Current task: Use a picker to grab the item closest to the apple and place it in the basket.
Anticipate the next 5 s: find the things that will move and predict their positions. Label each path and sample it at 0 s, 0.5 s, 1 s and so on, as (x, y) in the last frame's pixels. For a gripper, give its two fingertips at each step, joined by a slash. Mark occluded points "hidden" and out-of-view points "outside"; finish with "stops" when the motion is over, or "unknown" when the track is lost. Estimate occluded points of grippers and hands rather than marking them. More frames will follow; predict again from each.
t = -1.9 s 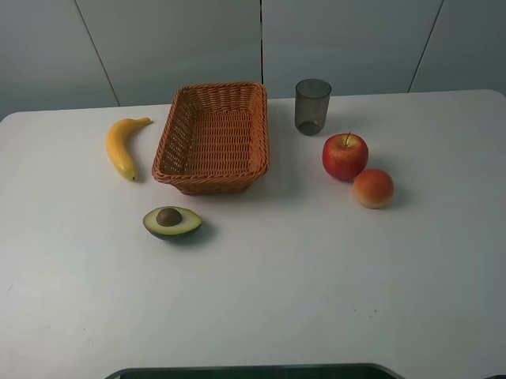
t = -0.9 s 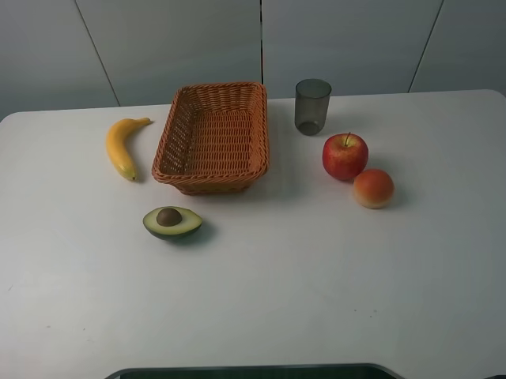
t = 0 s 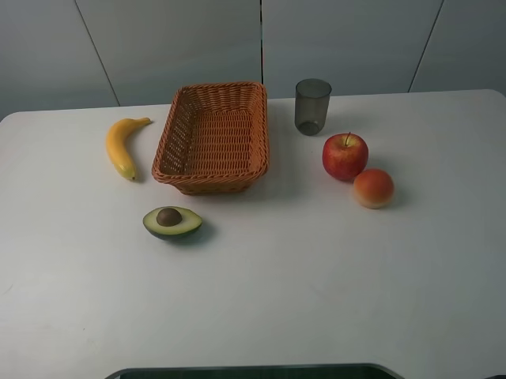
orange-red peach: (373, 189) (373, 189) (373, 189) (373, 189) (374, 188) (375, 188) (376, 187) (375, 182) (371, 157) (291, 119) (225, 109)
black robot gripper: outside (404, 151)/(463, 134) (384, 174)/(430, 152) (365, 196)/(402, 170) (363, 201)/(394, 176) (365, 202)/(390, 179) (367, 203)/(387, 181) (365, 198)/(387, 176) (357, 174)/(385, 151) (276, 135)/(304, 112) (212, 124)/(239, 102)

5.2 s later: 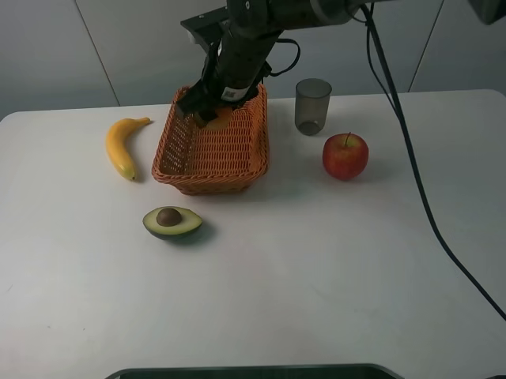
orange-red peach: (213, 112) (216, 136) (215, 149) stops
black robot gripper: (200, 126)/(228, 105) (204, 148)/(230, 126) (198, 156)/(239, 128) (244, 145)/(290, 119) (333, 133)/(388, 115) outside outside outside outside outside outside

